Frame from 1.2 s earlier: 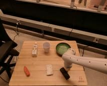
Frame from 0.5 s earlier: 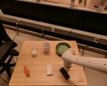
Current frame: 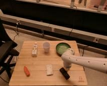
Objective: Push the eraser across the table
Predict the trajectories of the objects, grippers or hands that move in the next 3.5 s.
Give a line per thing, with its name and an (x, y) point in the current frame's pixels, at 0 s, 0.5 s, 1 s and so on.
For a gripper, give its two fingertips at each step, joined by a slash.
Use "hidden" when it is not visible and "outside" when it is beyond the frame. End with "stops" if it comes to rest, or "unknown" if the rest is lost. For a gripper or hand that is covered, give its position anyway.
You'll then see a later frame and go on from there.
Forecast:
black eraser: (65, 73) (64, 74) (64, 74) (64, 75) (64, 75) (63, 76) (62, 76) (61, 76)
robot gripper: (66, 71)/(67, 71) (66, 71)/(67, 71) (66, 72)/(67, 72) (66, 73)/(67, 73) (66, 74)/(67, 74) (66, 75)/(67, 75) (65, 77)/(66, 77) (65, 77)/(66, 77)

